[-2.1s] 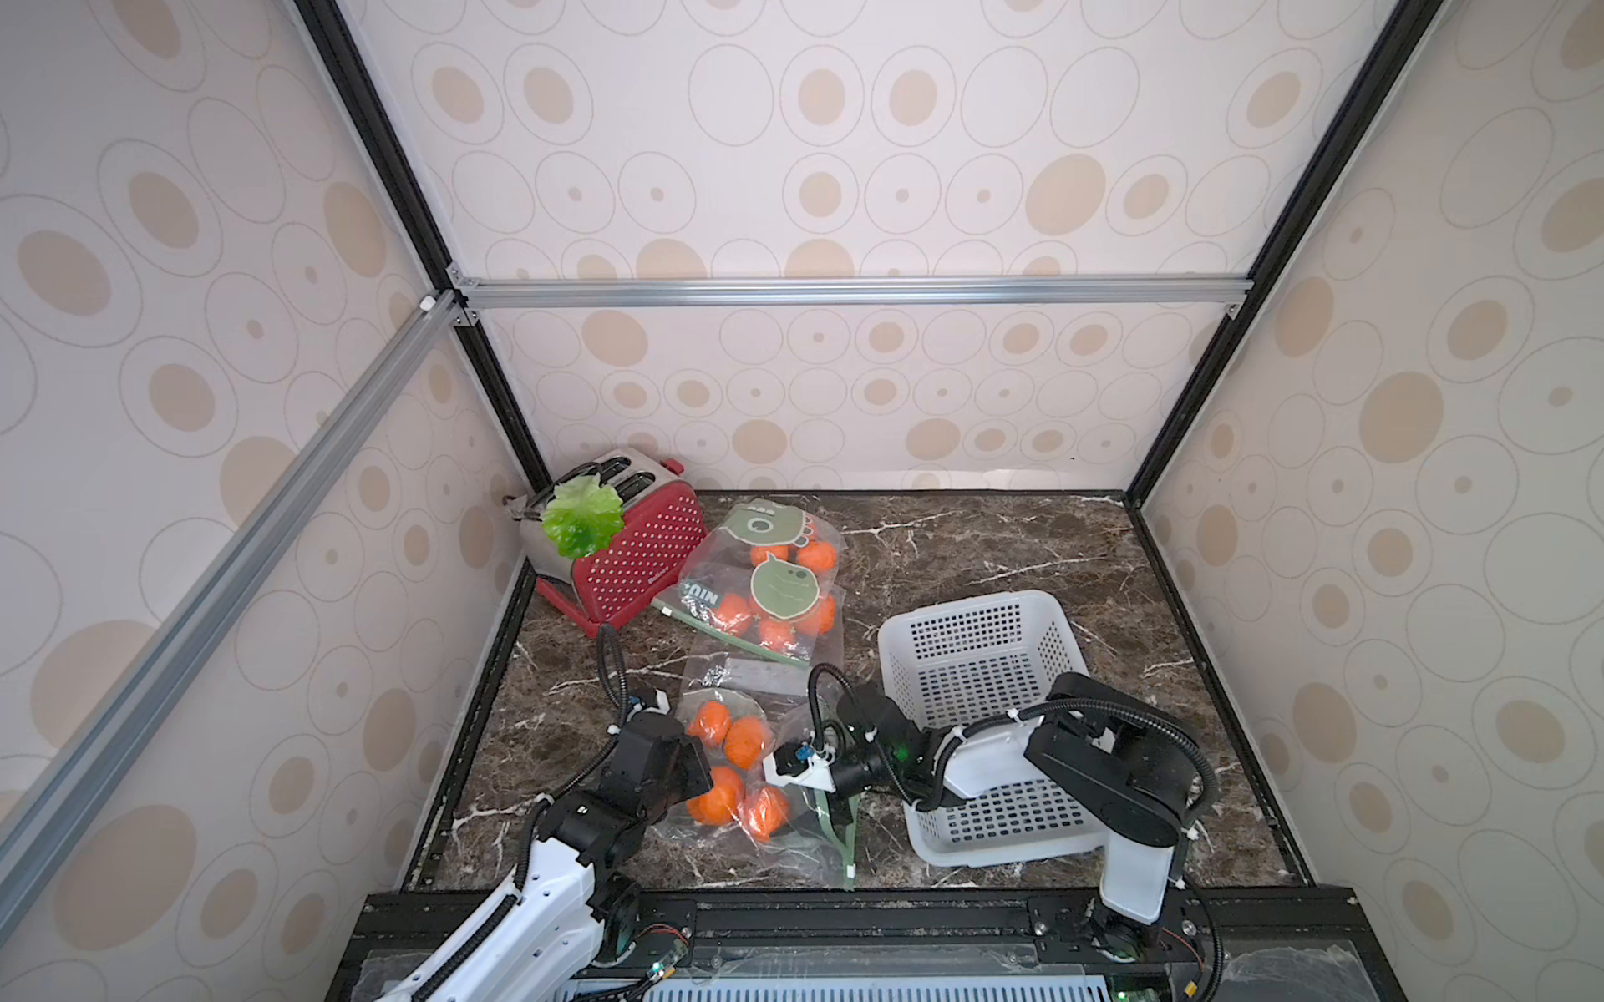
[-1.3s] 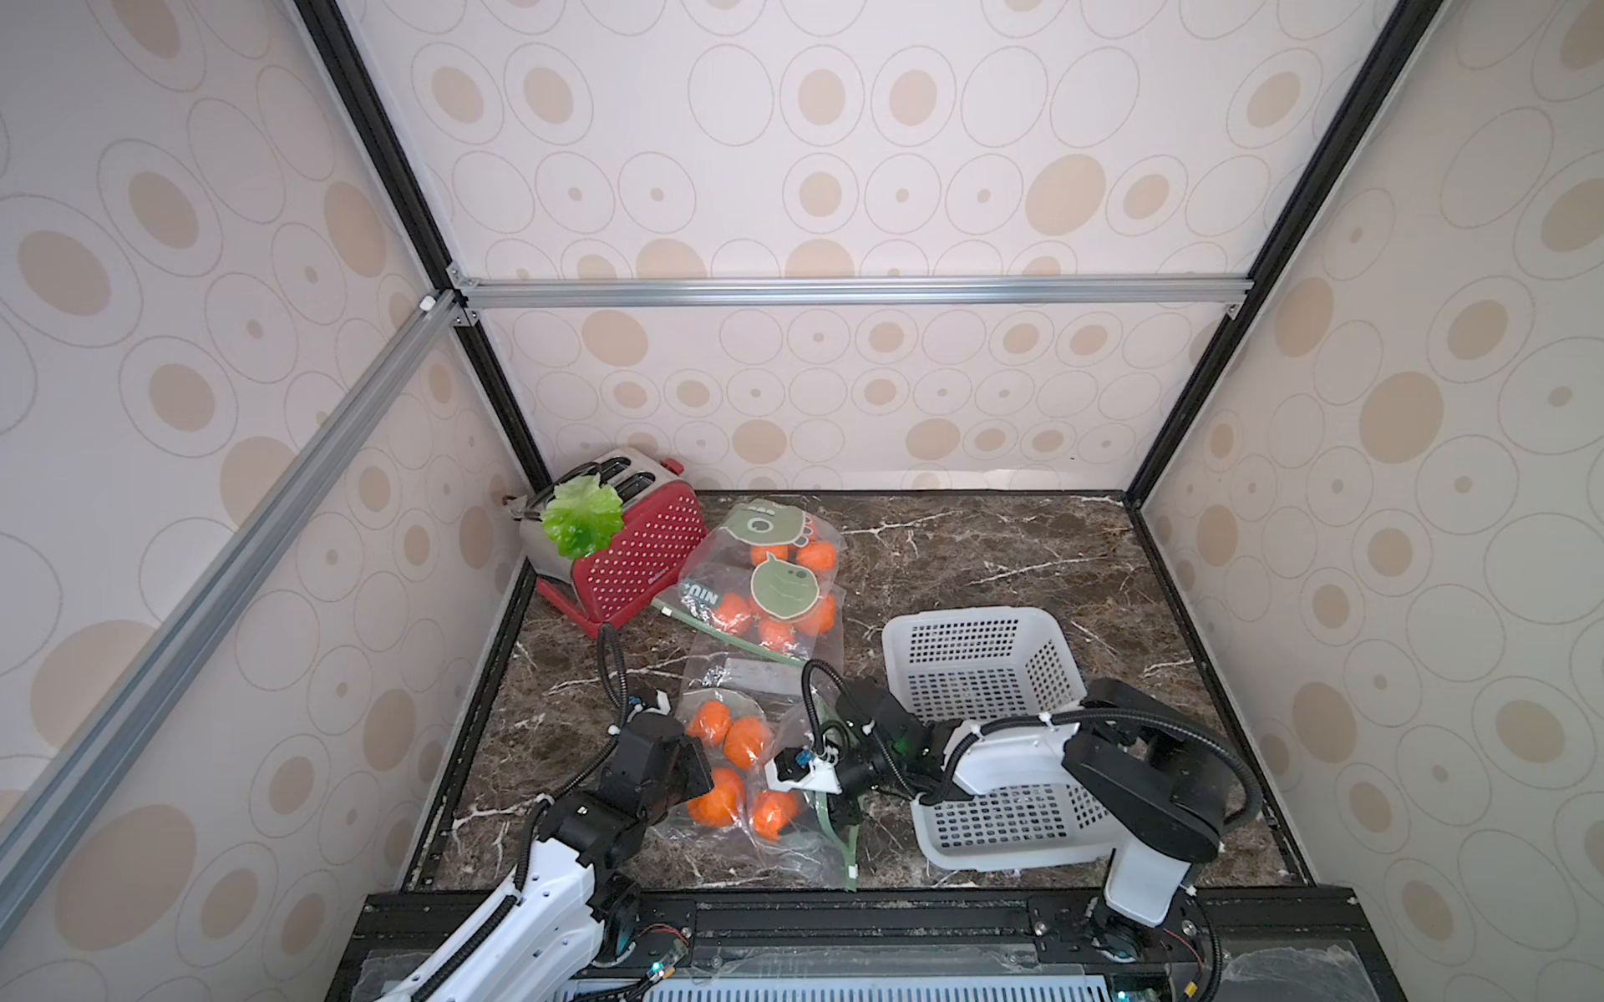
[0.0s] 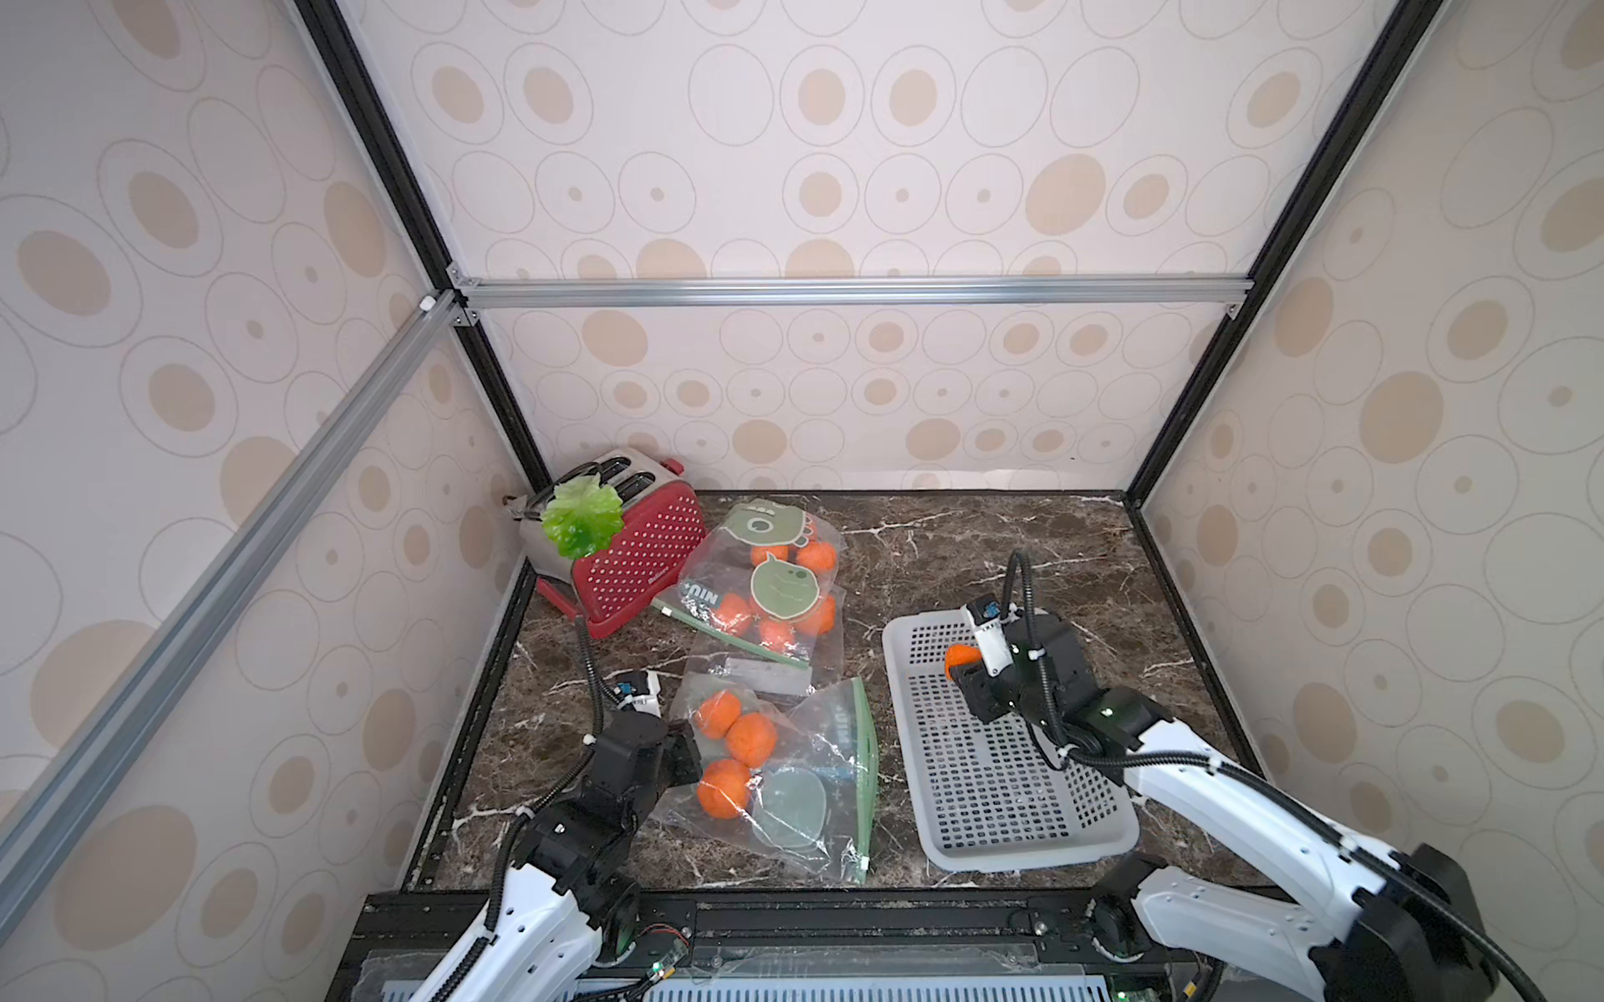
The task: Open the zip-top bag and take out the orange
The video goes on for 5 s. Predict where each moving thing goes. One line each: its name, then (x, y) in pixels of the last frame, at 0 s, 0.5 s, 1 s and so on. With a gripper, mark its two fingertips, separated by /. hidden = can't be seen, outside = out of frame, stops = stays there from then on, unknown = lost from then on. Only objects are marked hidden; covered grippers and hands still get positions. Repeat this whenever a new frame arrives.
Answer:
orange: (965, 661) (960, 681) (951, 694) (950, 691) hidden hidden (970, 686) stops
robot's left gripper: (685, 726)/(686, 725) (689, 724)/(689, 724) (690, 728)/(691, 728) (690, 726)/(691, 726) (689, 725)/(690, 725) (690, 726)/(691, 726) (694, 744)/(695, 744) (700, 752)/(701, 752) (712, 753)/(713, 753) stops
robot's right gripper: (956, 668)/(988, 653) (944, 671)/(987, 656) (871, 712)/(881, 696) (871, 735)/(873, 733) (887, 739)/(888, 736) (875, 755)/(877, 751) (817, 784)/(819, 766) (766, 756)/(775, 720) (742, 739)/(757, 696) (730, 749)/(741, 713) (757, 751)/(766, 716)

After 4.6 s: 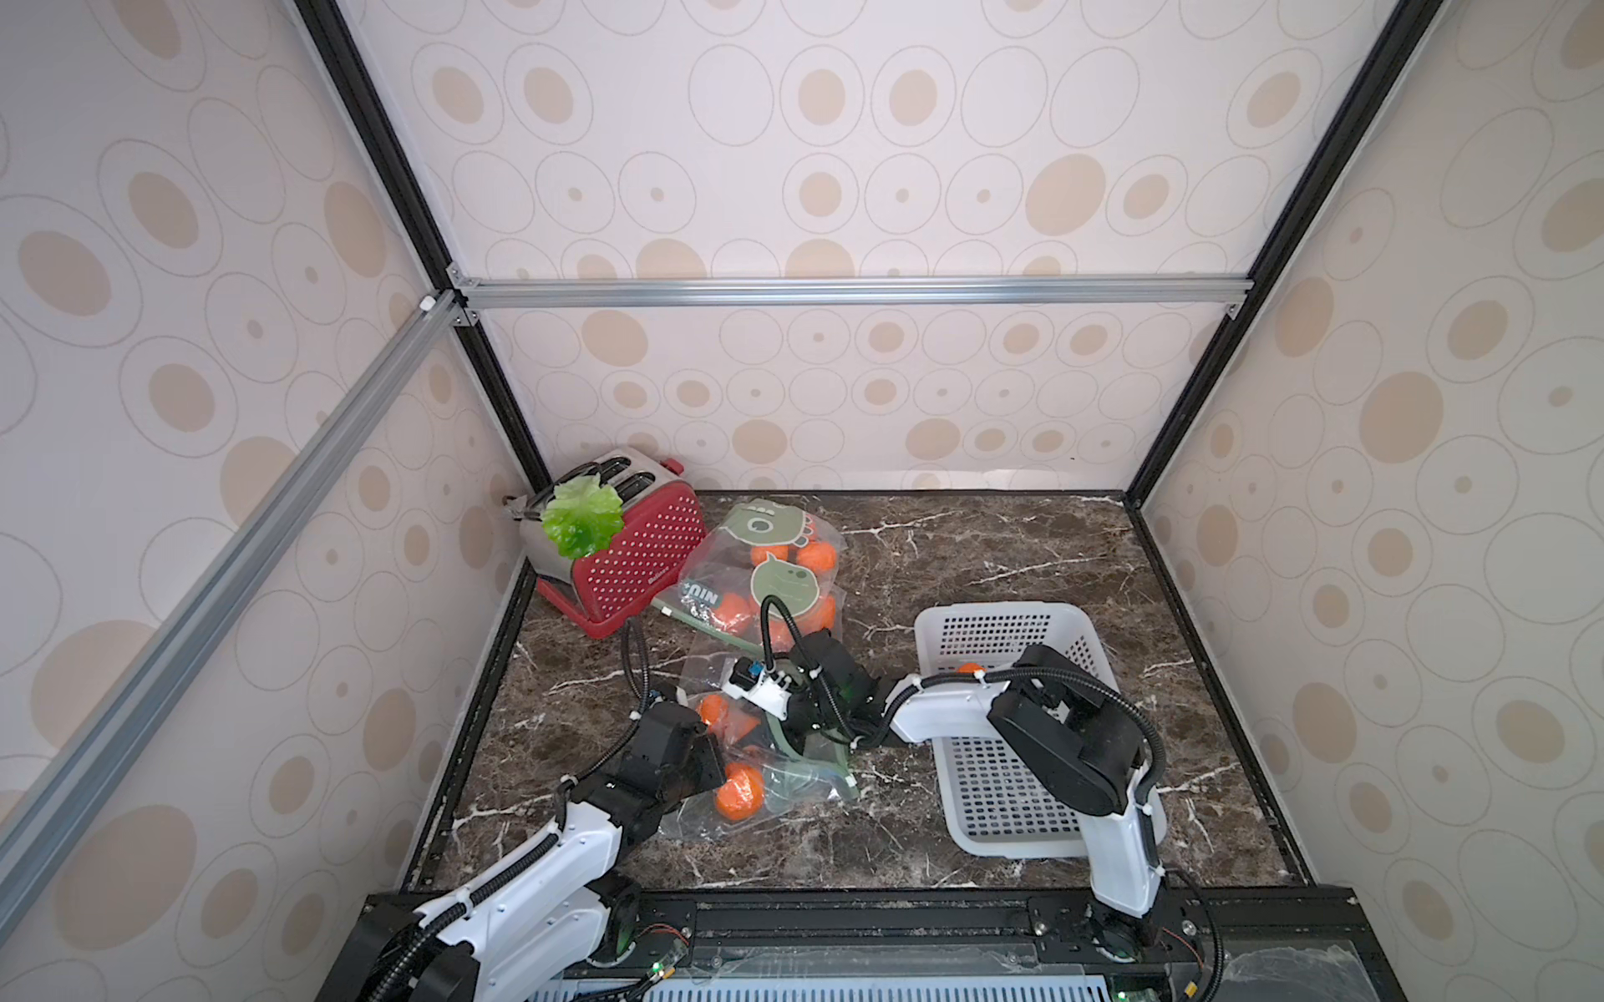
orange: (742, 721) (779, 726) (802, 734) (794, 731) (788, 719) (831, 701) (931, 665) (1000, 644) hidden hidden (1020, 669)
orange: (709, 711) (727, 711) (754, 744) stops
orange: (737, 792) (747, 802) (774, 794) (764, 797) (760, 796) stops
robot's left gripper: (715, 754)/(716, 754) (715, 746)/(716, 746) (711, 743)/(711, 742) (707, 746)/(707, 746) (706, 749)/(707, 749) (693, 746)/(693, 746) stops
robot's right gripper: (731, 748)/(740, 716) (765, 745)/(774, 711) (797, 735)/(814, 700) (793, 759)/(810, 721) (779, 748)/(795, 717) (815, 731)/(831, 697) (923, 655)/(955, 632) (1015, 655)/(1054, 654) (1003, 668)/(1055, 669) (935, 657)/(949, 650) (858, 739)/(863, 733)

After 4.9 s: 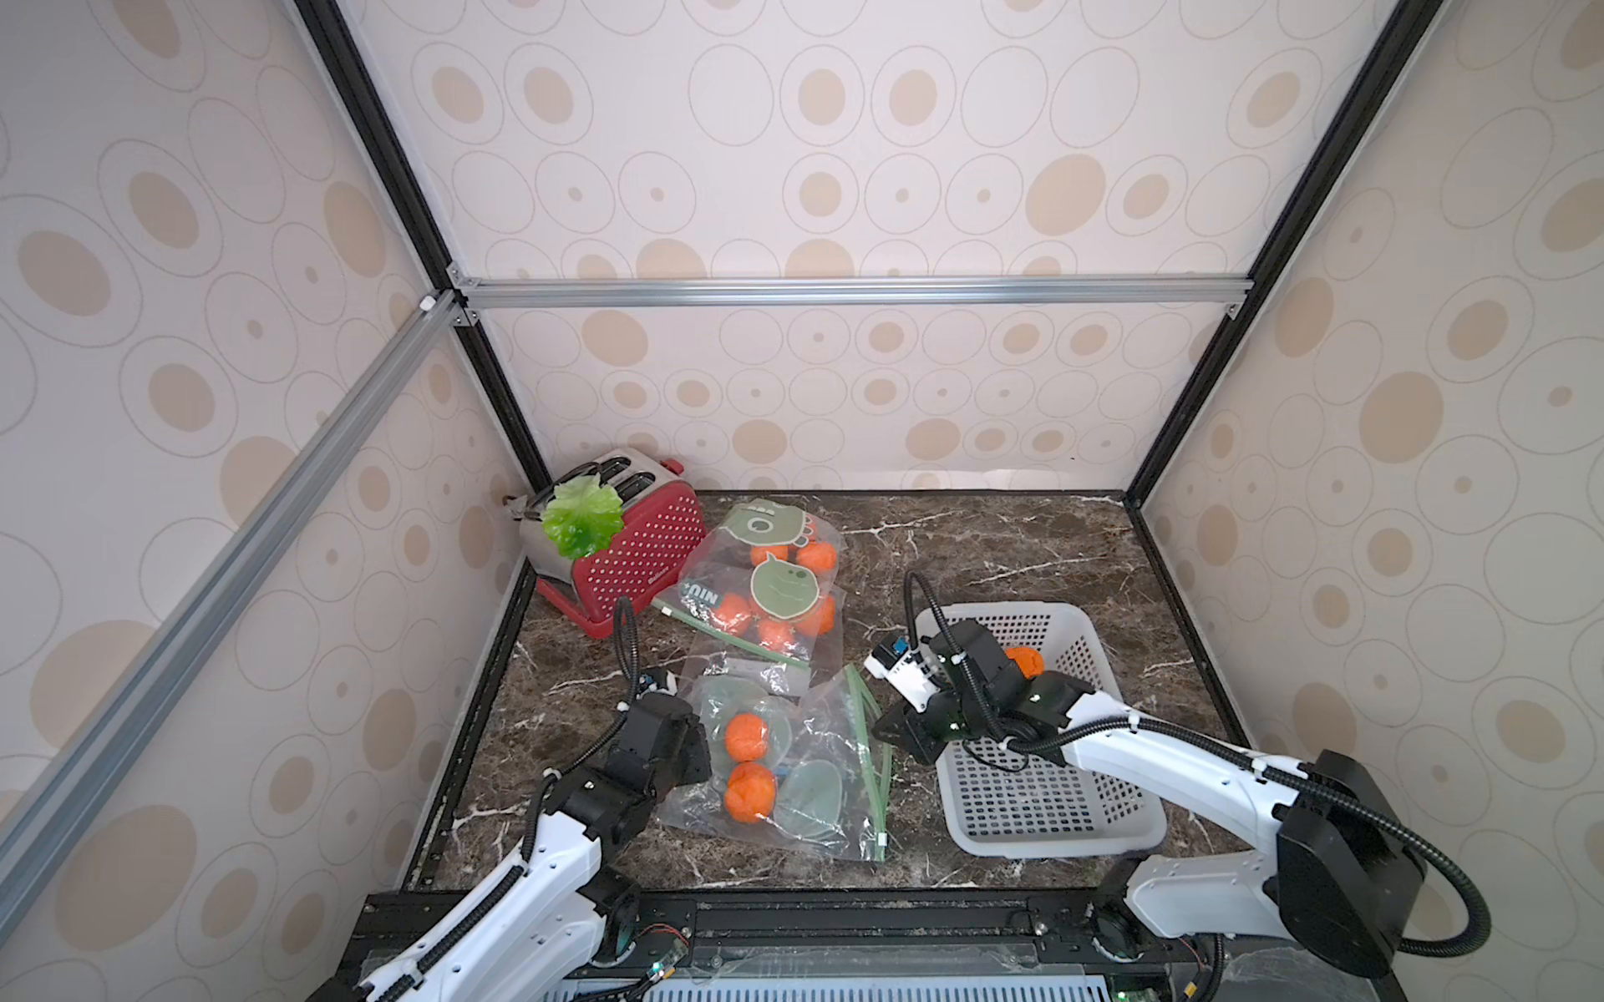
orange: (744, 736) (749, 739) (756, 738) (759, 734) (757, 729) (762, 726) (769, 714) (770, 706) (780, 709) (819, 723) (888, 708)
robot's left gripper: (691, 738)/(691, 738) (705, 747)/(705, 747) (712, 753)/(712, 753) (714, 749)/(714, 749) (695, 728)/(733, 719) (718, 726)/(730, 724) (742, 715)/(743, 715) (760, 724)/(761, 723) (749, 722)/(750, 722) (729, 716)/(729, 716) (723, 713)/(723, 713)
robot's right gripper: (872, 731)/(876, 726) (809, 772)/(819, 751) (773, 800)/(785, 767) (777, 755)/(791, 728) (778, 747)/(792, 722) (776, 745)/(791, 719) (782, 732)/(806, 698) (766, 721)/(790, 685) (772, 724)/(791, 692) (815, 742)/(830, 708) (877, 727)/(898, 692)

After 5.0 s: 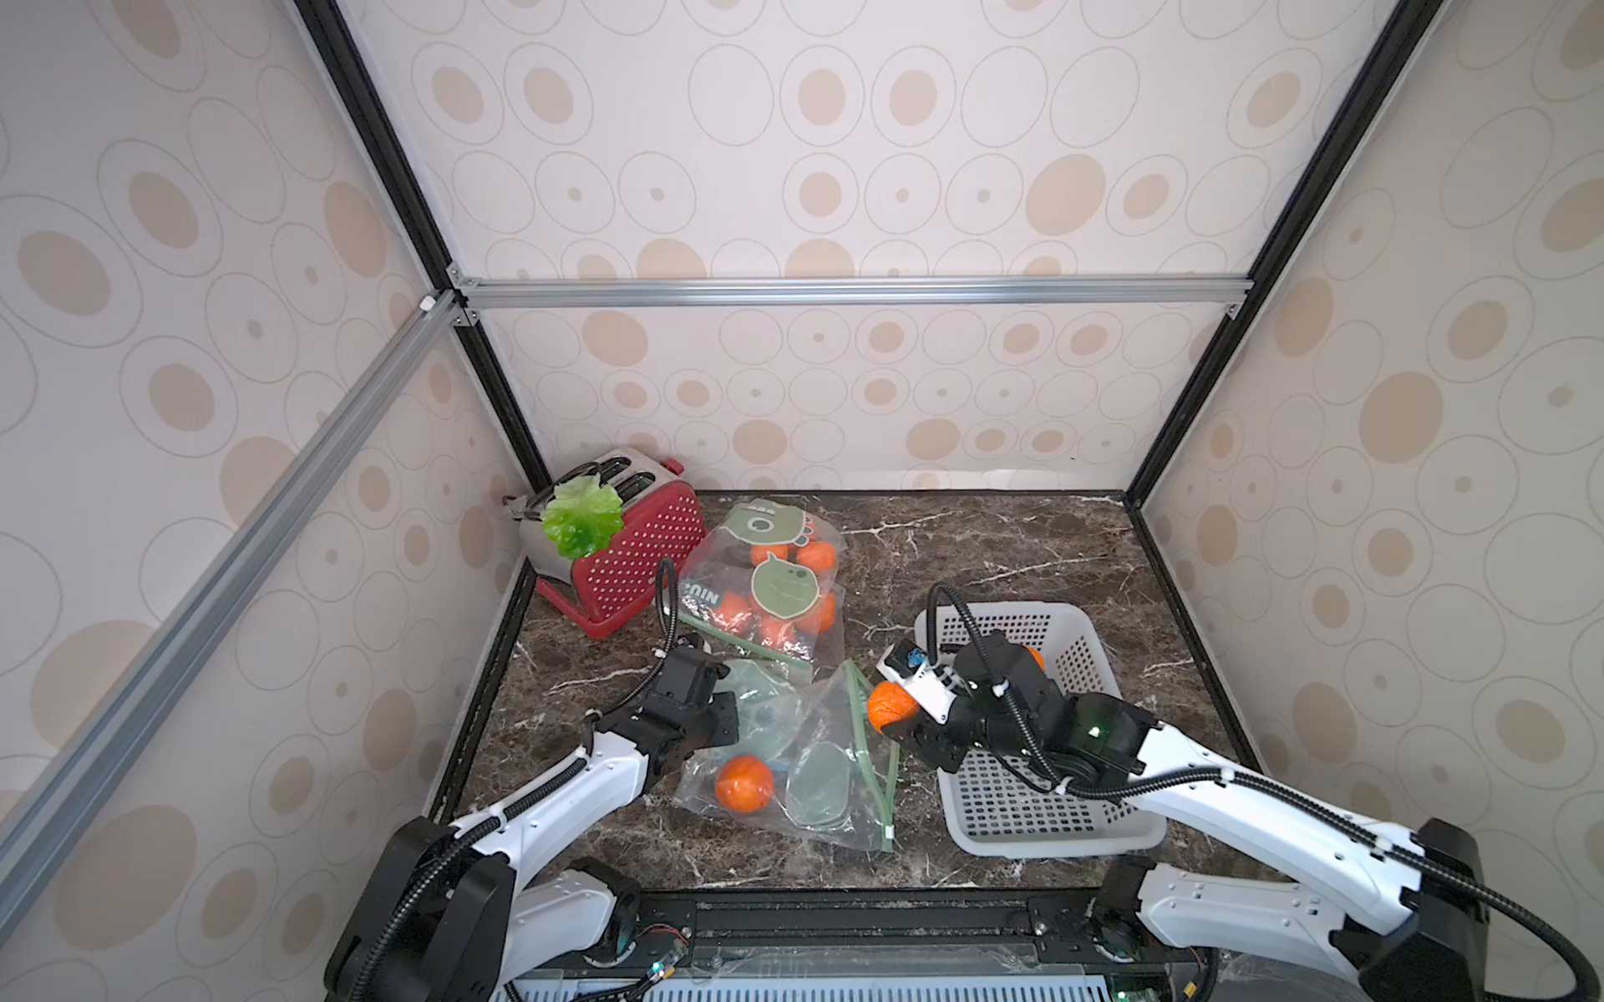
clear zip-top bag with green seal: (792, 757) (794, 757) (794, 758) (794, 759) (794, 759) (794, 759) (794, 760) (781, 772) stops
orange: (892, 706) (1005, 659) hidden hidden hidden hidden hidden (1055, 711) stops
robot's left gripper: (723, 713)/(723, 713) (721, 712)/(722, 712) (720, 711)/(721, 711) (719, 710)/(720, 710) (719, 711)/(719, 711) (719, 711)/(719, 711) (719, 714)/(719, 714) (721, 726)/(721, 726) (717, 738)/(718, 738) (716, 740)/(717, 739) (674, 746)/(734, 728)
robot's right gripper: (883, 726)/(905, 692) (995, 671)/(1032, 657) (1017, 696)/(1056, 689) (1034, 699)/(1077, 701) (1032, 708)/(1085, 712) (942, 691)/(962, 679) (873, 750)/(878, 740) (823, 787)/(830, 762) (787, 812)/(795, 768) (768, 796)/(779, 754) (794, 764)/(809, 729)

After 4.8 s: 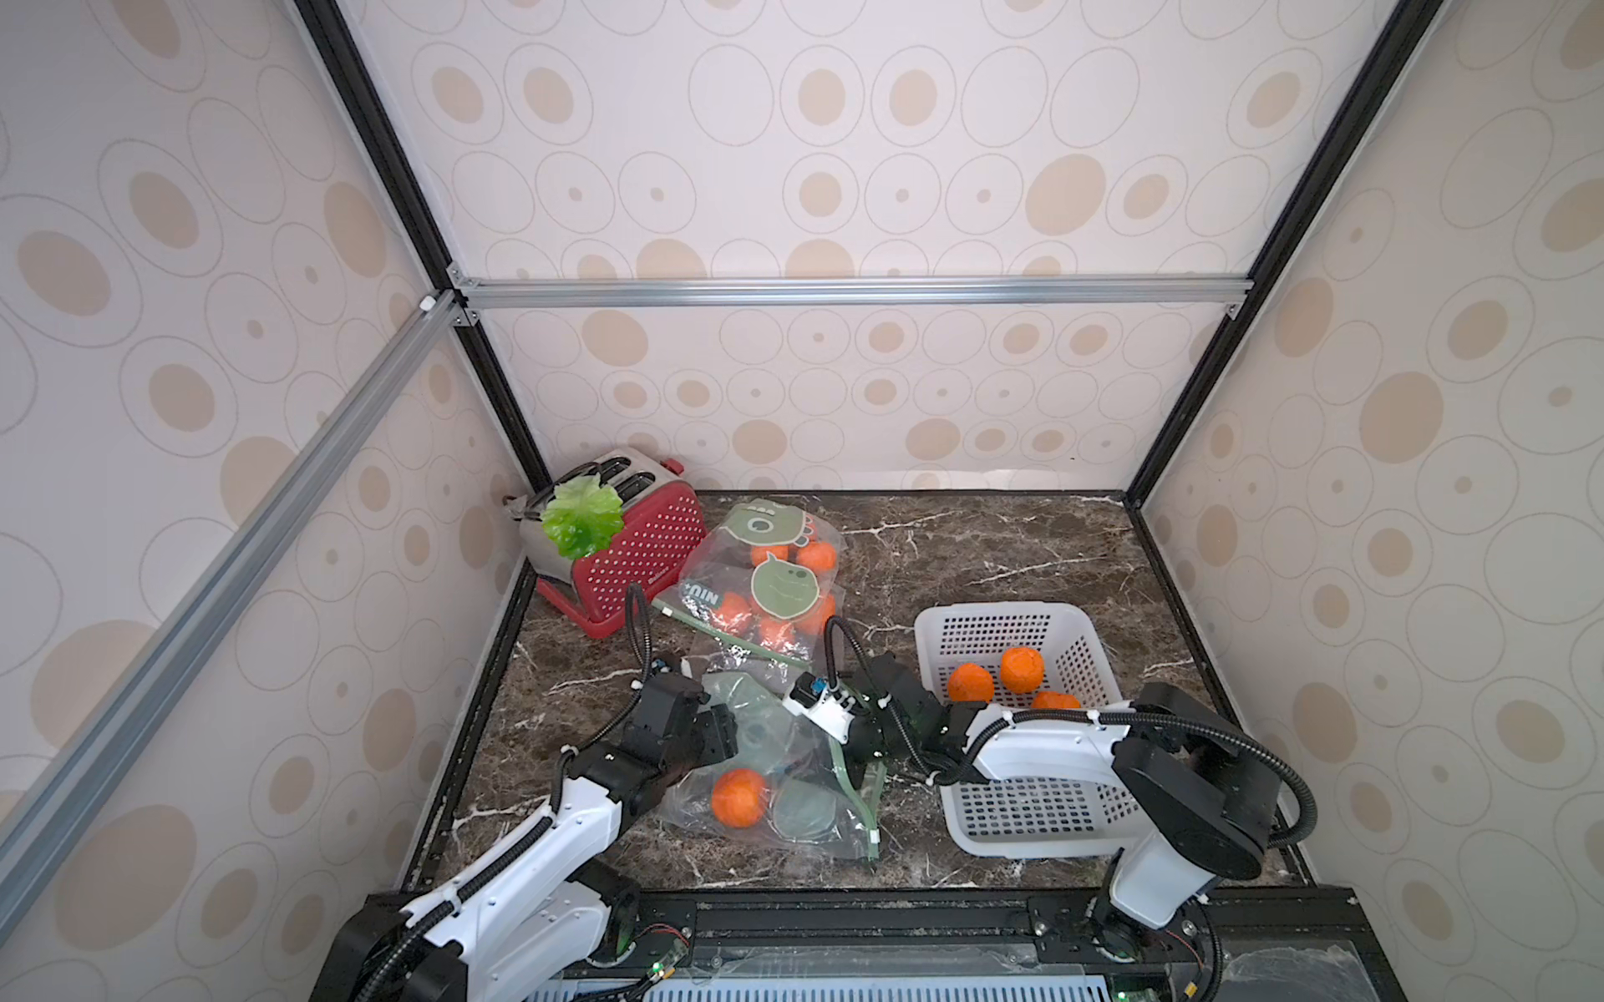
orange: (737, 797) (747, 802) (754, 801) (762, 800) (764, 797) (764, 794) (762, 794) (784, 780) (840, 740) (936, 669) (994, 711)
robot's left gripper: (693, 733)/(735, 721) (663, 768)/(723, 745) (660, 802)/(707, 785) (715, 785)/(733, 779) (736, 763)/(737, 763) (744, 772)/(745, 772) (749, 774)/(749, 774) (721, 766)/(722, 766) (697, 764)/(698, 764) (695, 757)/(695, 757) (693, 752)/(693, 752)
robot's right gripper: (786, 769)/(800, 733) (794, 763)/(810, 728) (797, 761)/(812, 727) (796, 766)/(810, 733) (796, 788)/(806, 750) (781, 819)/(788, 773) (759, 829)/(767, 779) (772, 813)/(777, 766) (820, 778)/(830, 731) (909, 676)/(944, 649) (986, 721)/(1032, 712)

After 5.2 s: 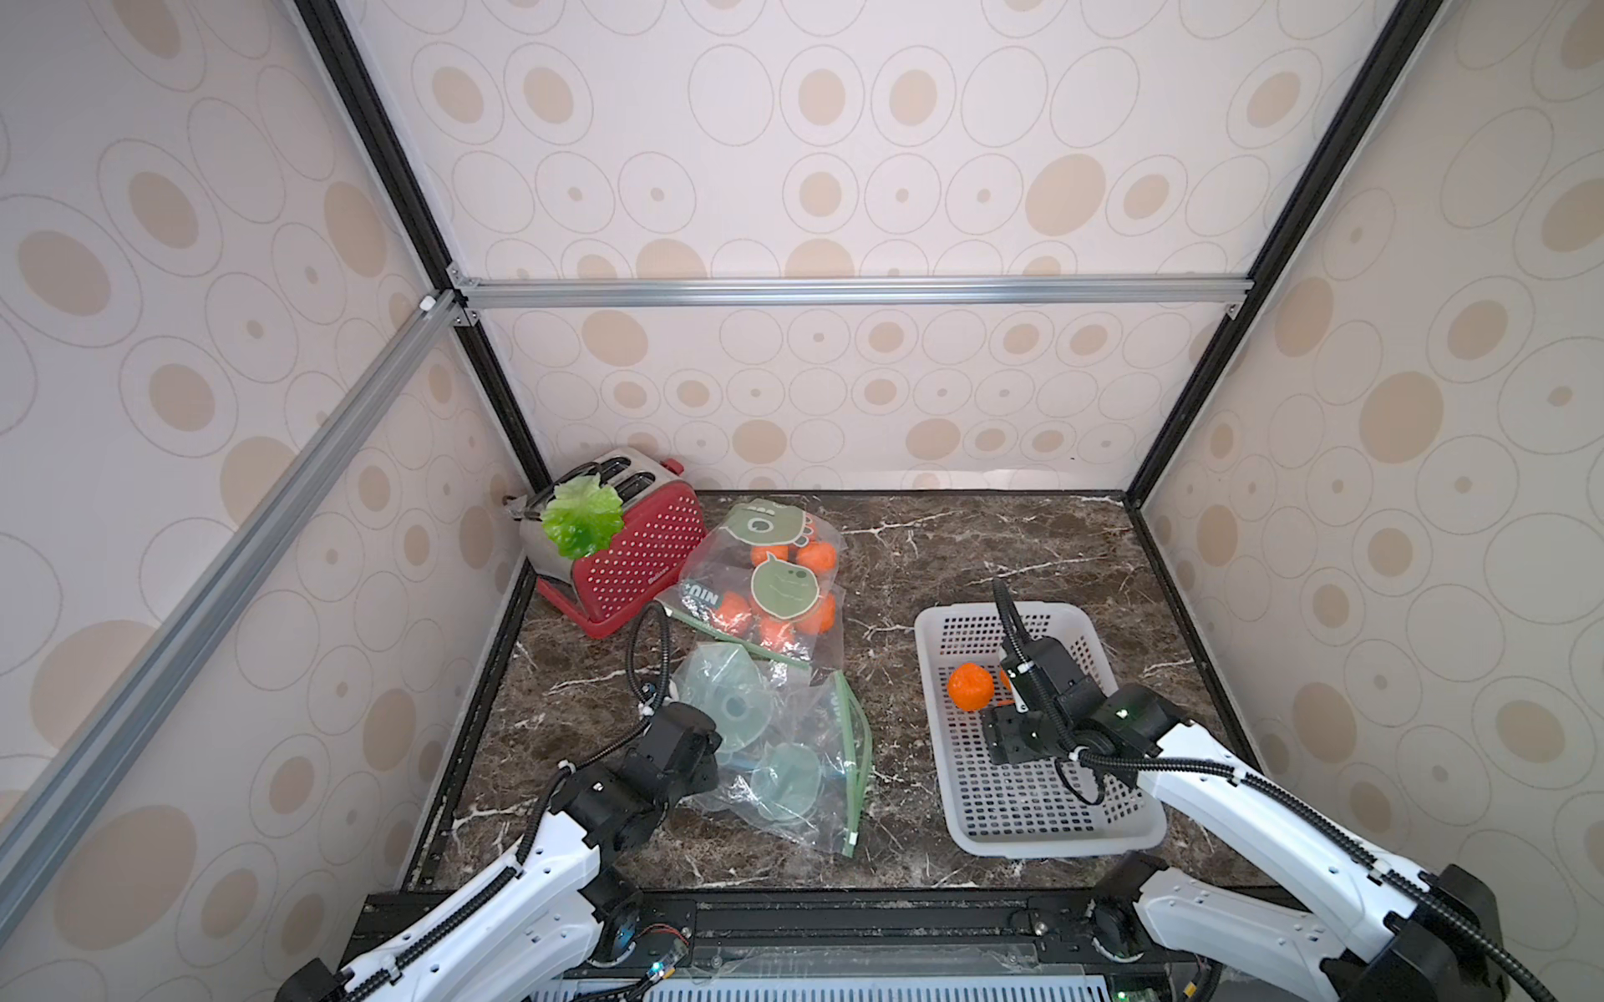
clear zip-top bag with green seal: (774, 749) (775, 749) (777, 749) (780, 735) (785, 716) (826, 665) (868, 613) (910, 561) stops
orange: (1012, 739) (1016, 758) (1034, 780) stops
robot's left gripper: (692, 749)/(694, 748) (692, 746)/(693, 745) (695, 742)/(697, 742) (694, 741)/(697, 740) (650, 743)/(715, 728) (642, 739)/(705, 724) (654, 691)/(713, 667) (662, 640)/(702, 611) (698, 609)/(711, 598) (714, 578)/(715, 578) (716, 561)/(717, 560)
robot's right gripper: (988, 731)/(1042, 722) (960, 717)/(1016, 706) (833, 719)/(871, 697) (813, 710)/(839, 695) (846, 642)/(846, 642) (972, 476)/(972, 476) (962, 536)/(990, 551) (969, 565)/(1004, 573) (967, 591)/(1000, 595) (934, 609)/(963, 603) (859, 639)/(884, 612)

